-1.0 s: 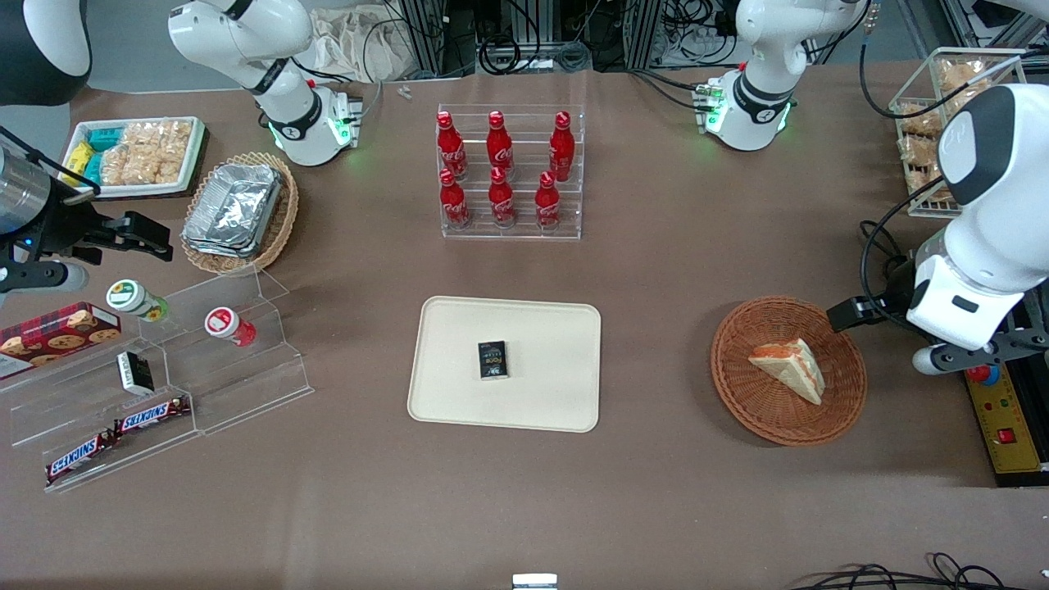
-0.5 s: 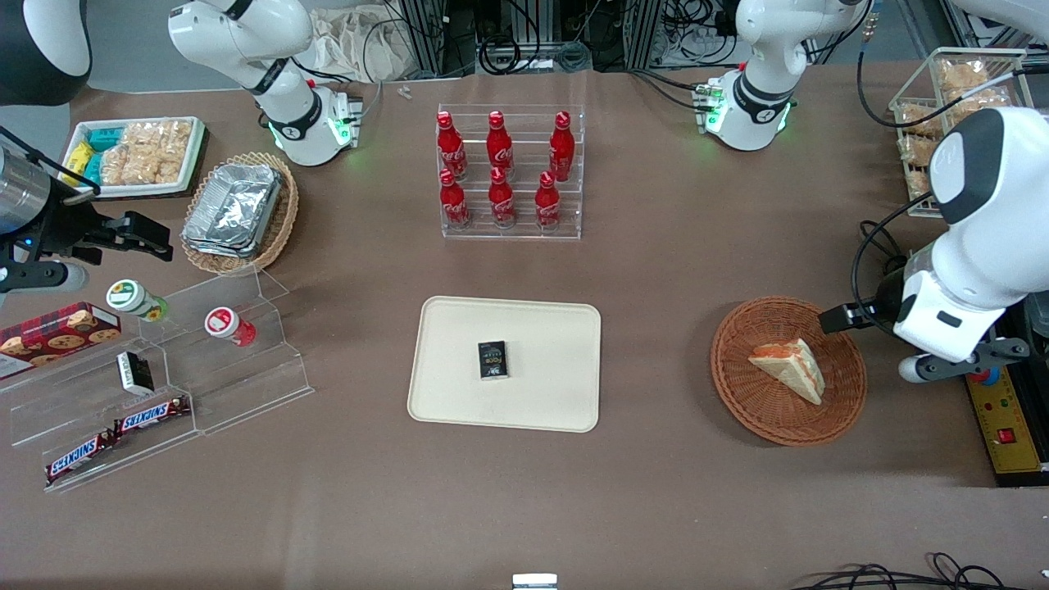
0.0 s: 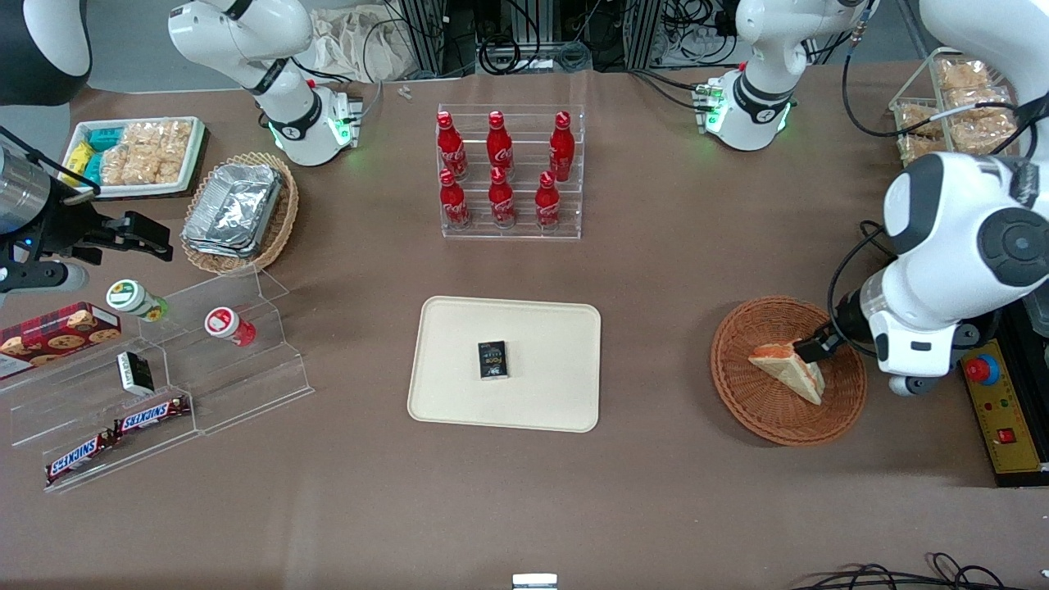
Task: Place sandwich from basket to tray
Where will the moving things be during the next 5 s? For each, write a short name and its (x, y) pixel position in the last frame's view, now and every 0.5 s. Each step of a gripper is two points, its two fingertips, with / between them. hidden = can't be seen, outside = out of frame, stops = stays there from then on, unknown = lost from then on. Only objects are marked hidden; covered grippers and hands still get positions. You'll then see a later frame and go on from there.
triangular sandwich: (790, 367) (790, 367) (790, 367) (790, 367) (790, 367) (789, 369) (793, 369) (835, 354) (787, 353) (684, 376) (616, 387)
gripper: (807, 357)/(845, 322) (791, 384)/(818, 346) (787, 386)/(812, 347) (788, 385)/(812, 346) (787, 386)/(810, 348) (786, 382)/(802, 357) (795, 375)/(800, 367) (845, 359)/(851, 352) (808, 349)/(817, 345) (672, 370)/(682, 371) (593, 371)/(601, 373)

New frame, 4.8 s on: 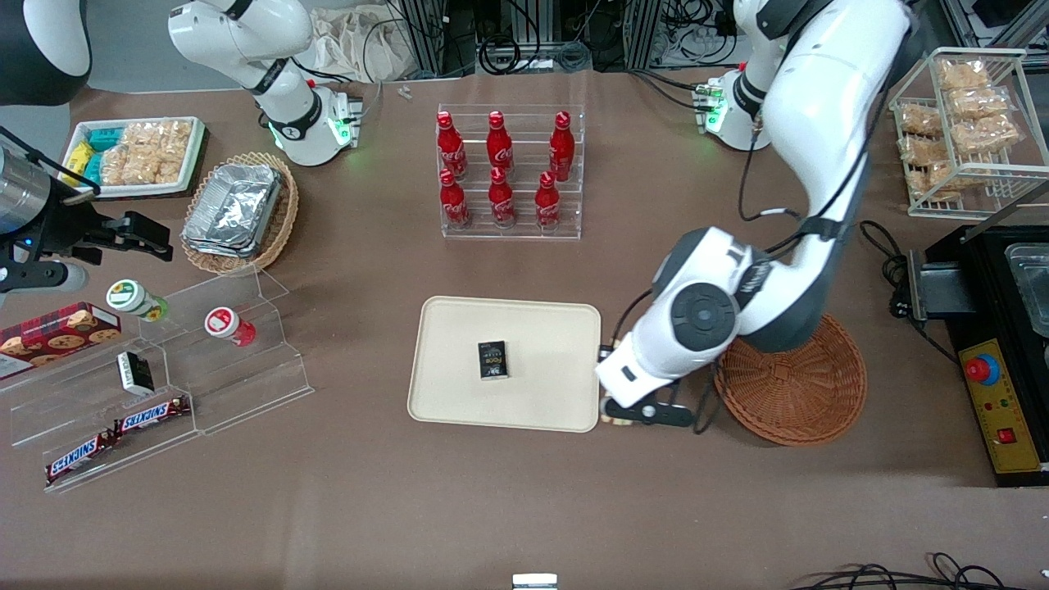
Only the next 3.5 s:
triangular sandwich: (616, 387) hidden hidden hidden (564, 375) stops
gripper: (624, 375)/(633, 376) (573, 369)/(582, 371) (563, 367)/(571, 368) (552, 372)/(576, 372) (556, 378)/(605, 374) (688, 353)/(742, 337) (753, 323)/(804, 302) (859, 309)/(912, 287)

